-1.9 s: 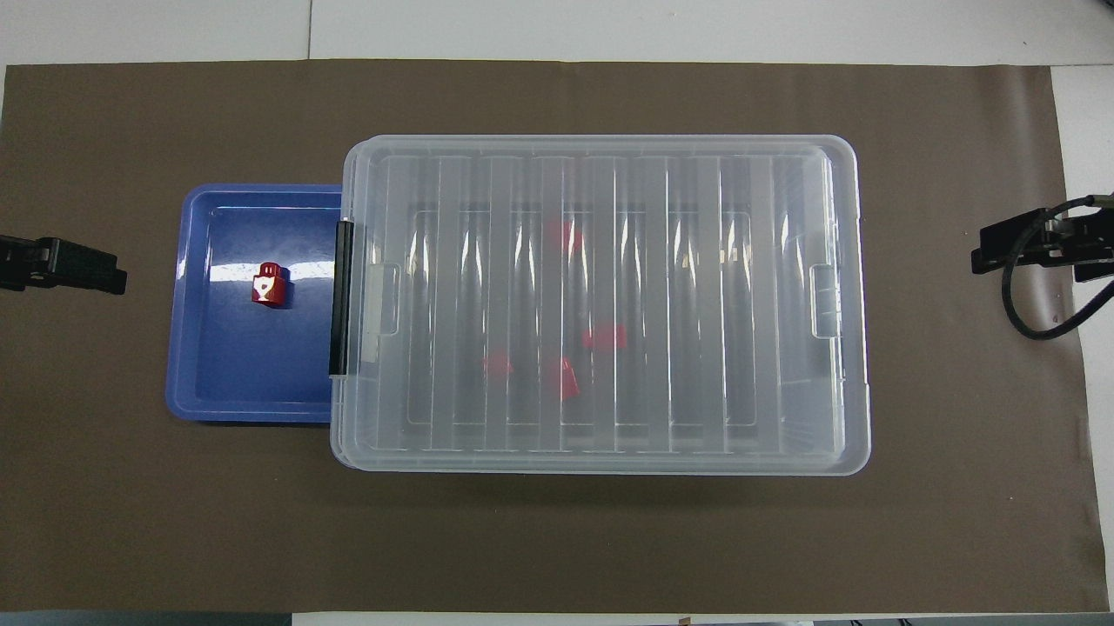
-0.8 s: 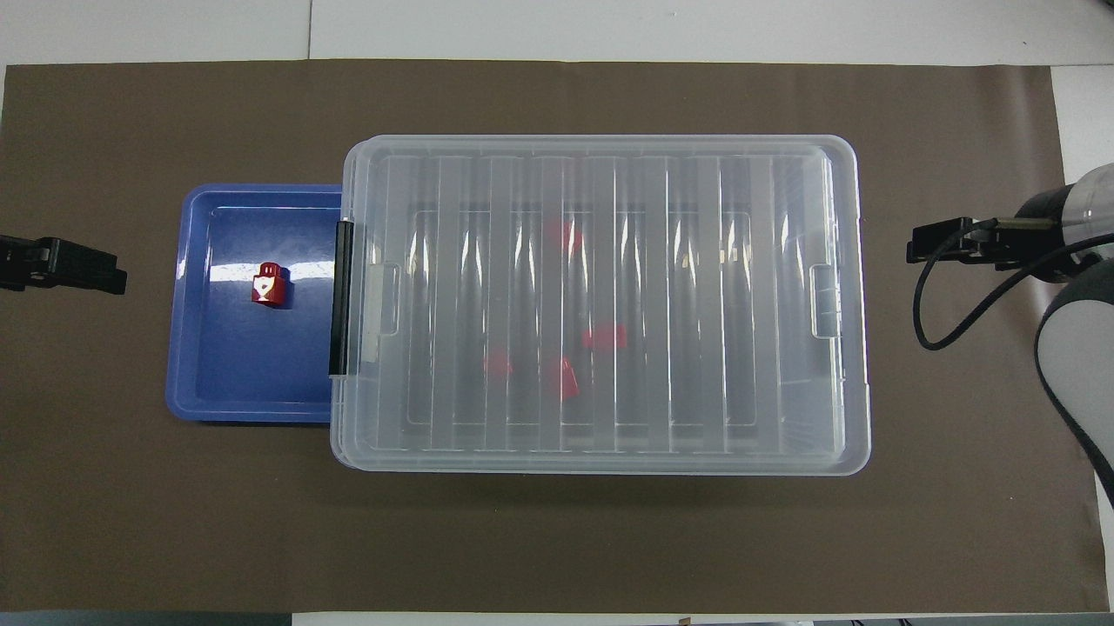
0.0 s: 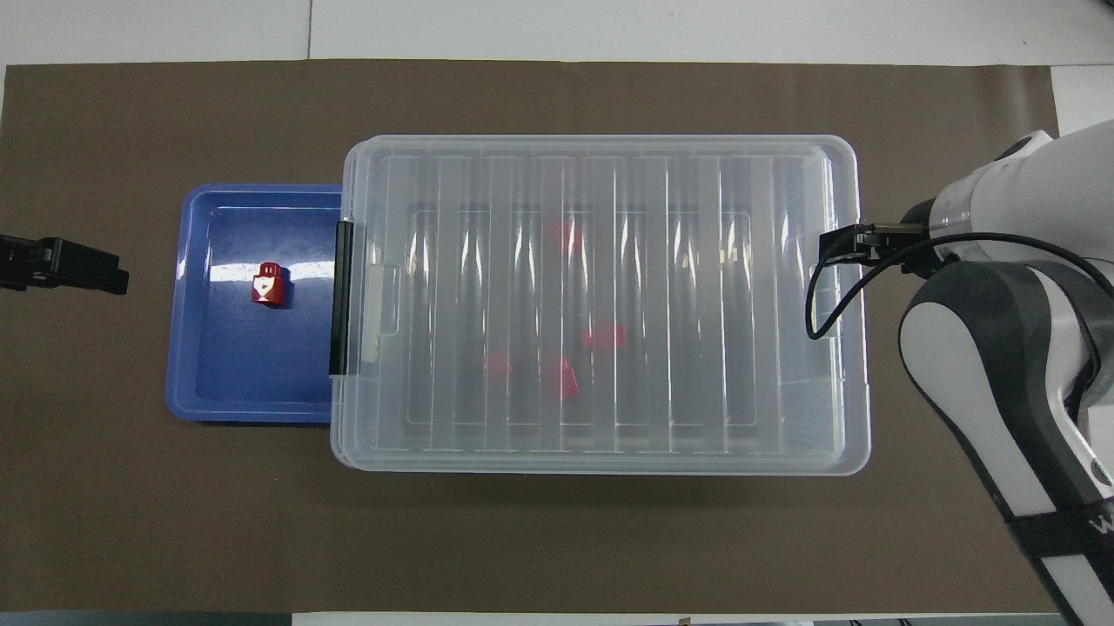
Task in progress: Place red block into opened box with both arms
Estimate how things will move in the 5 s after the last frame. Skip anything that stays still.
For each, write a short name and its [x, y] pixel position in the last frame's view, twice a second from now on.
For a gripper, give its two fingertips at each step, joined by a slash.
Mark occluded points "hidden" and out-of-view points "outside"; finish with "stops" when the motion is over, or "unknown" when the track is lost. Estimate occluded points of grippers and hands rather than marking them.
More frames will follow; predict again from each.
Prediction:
clear plastic lid: [602, 304] [603, 304] [623, 304] [663, 304] [725, 306] [749, 306] [767, 308] [785, 308] stops
red block: [268, 285] [268, 285] [268, 285] [268, 285] [268, 285] [268, 285] [254, 281] [223, 264] [354, 273] hidden [460, 280]
robot's left gripper: [110, 279]/[15, 277] [138, 270]/[49, 268] [217, 285]/[142, 282] [265, 296]/[200, 292] [286, 288]/[225, 285] [277, 286]/[249, 287] [257, 281]/[233, 283] [211, 267]/[183, 268] [363, 276]/[334, 275] [455, 277]/[430, 277] [471, 281]/[448, 281]
robot's right gripper: [904, 261]/[830, 255] [893, 279]/[822, 276] [926, 283]/[855, 284] [966, 282]/[896, 288] [1028, 285]/[959, 296] [1051, 288]/[982, 301] [1081, 290]/[1011, 305] [1090, 290]/[1019, 306] [1100, 281]/[1027, 297] outside/[1045, 270] outside/[1039, 280]

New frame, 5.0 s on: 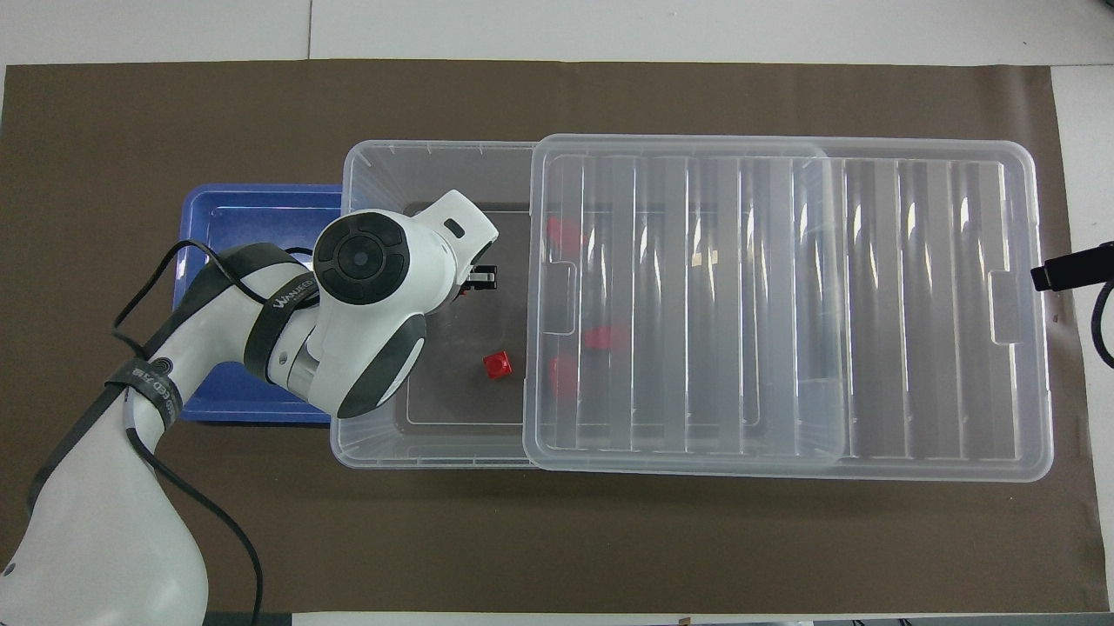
clear plastic lid: [787, 308] [787, 308] [787, 308] [787, 308] [787, 308] [787, 308] [784, 308] [771, 307] [741, 304] [687, 303] [656, 303]
robot's left gripper: [470, 280]/[447, 280] [482, 277]/[456, 277] [491, 270]/[429, 271] [455, 279]/[382, 282] [374, 267]/[294, 274] [247, 243]/[163, 250] [210, 247]/[121, 251] [165, 244]/[75, 249] [99, 254]/[6, 259] [102, 274]/[8, 276] [105, 281]/[8, 281]
robot's right gripper: outside/[1040, 280] outside/[1035, 281] outside/[1035, 281] outside/[1034, 282] [1104, 269]/[1052, 281] [1094, 293]/[1094, 293] [1054, 292]/[1054, 292] [1024, 288]/[1024, 288] [995, 284]/[994, 284] [939, 282]/[938, 282] [911, 286]/[910, 286]

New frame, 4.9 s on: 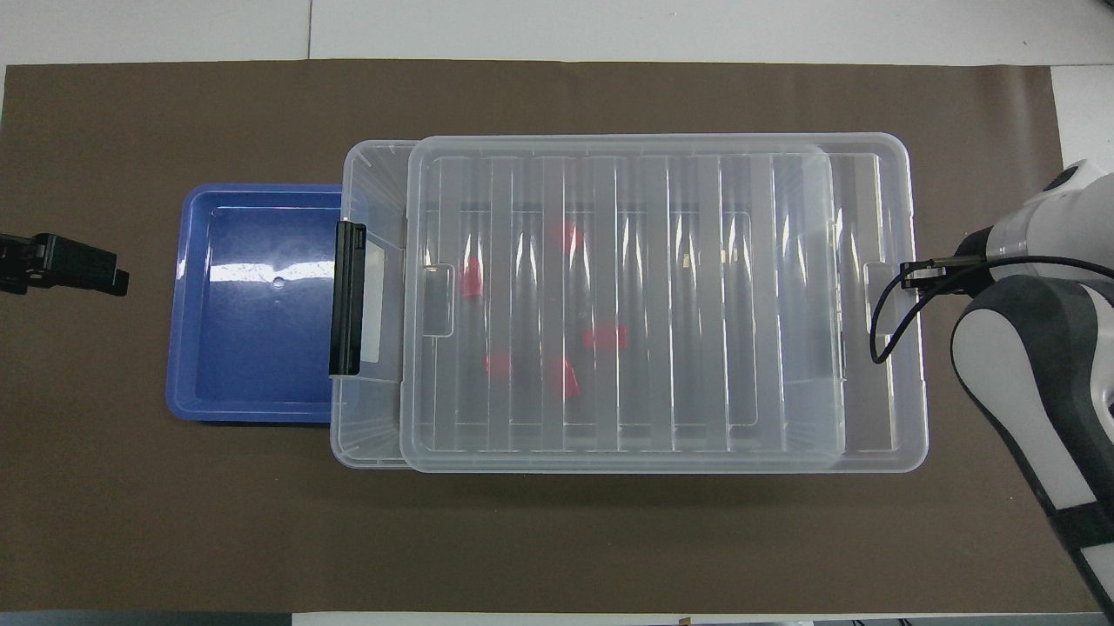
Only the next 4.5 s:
clear plastic lid: [661, 303] [632, 304] [620, 304] [618, 304] [618, 304] [607, 304] stops
robot's right gripper: [915, 285]/[914, 285] [886, 287]/[885, 287] [875, 288]/[875, 288] [873, 288]/[873, 288] [873, 288]/[873, 288] [867, 289]/[867, 289] [862, 290]/[861, 290] [862, 291]/[861, 291] [928, 290]/[927, 290] [1015, 303]/[995, 301]

